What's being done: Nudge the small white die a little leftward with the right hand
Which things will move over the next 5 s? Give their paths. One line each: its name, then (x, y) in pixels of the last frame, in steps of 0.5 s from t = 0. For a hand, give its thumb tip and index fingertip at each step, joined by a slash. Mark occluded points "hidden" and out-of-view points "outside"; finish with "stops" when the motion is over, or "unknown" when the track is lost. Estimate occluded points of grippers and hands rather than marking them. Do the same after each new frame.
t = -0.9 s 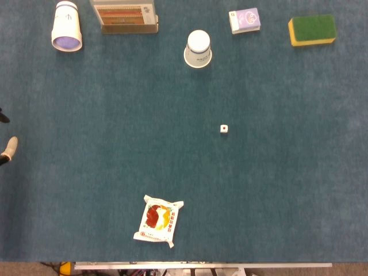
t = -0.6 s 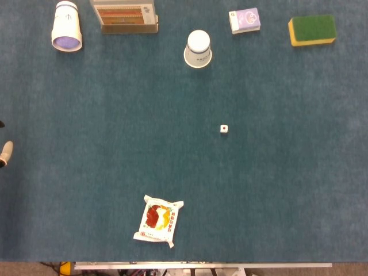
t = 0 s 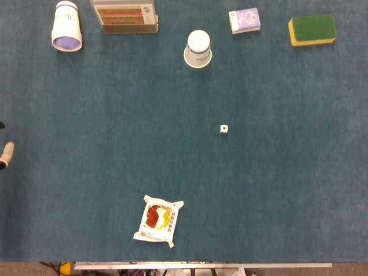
small white die: (224, 129) (224, 129) (224, 129) (224, 129) (224, 129) (224, 129) (223, 131) (223, 137) stops
left robot hand: (11, 143)/(5, 126) (16, 140)/(10, 124) (11, 142)/(5, 125) (7, 143)/(1, 127) (5, 145)/(0, 129) (3, 147)/(0, 131) stops
right robot hand: outside (366, 102)/(351, 87) (297, 93)/(280, 86) (257, 100)/(243, 98) (242, 112)/(230, 113) (237, 120)/(226, 122) (235, 124)/(223, 126) (237, 130)/(225, 133) (240, 134)/(230, 137) (242, 136)/(235, 141) (240, 135)/(234, 141)

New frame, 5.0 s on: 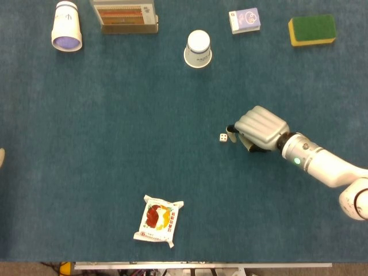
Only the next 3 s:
small white die: (223, 138) (222, 137) (216, 137) (214, 139) stops
left robot hand: (2, 149)/(0, 133) (2, 150)/(0, 134) (1, 151)/(0, 135) (1, 151)/(0, 135) (2, 143)/(0, 127) (12, 130)/(5, 113) (16, 123)/(9, 106)
right robot hand: (240, 135)/(234, 141) (237, 133)/(229, 138) (231, 132)/(221, 136) (230, 130)/(219, 134) (276, 109)/(258, 101) outside outside

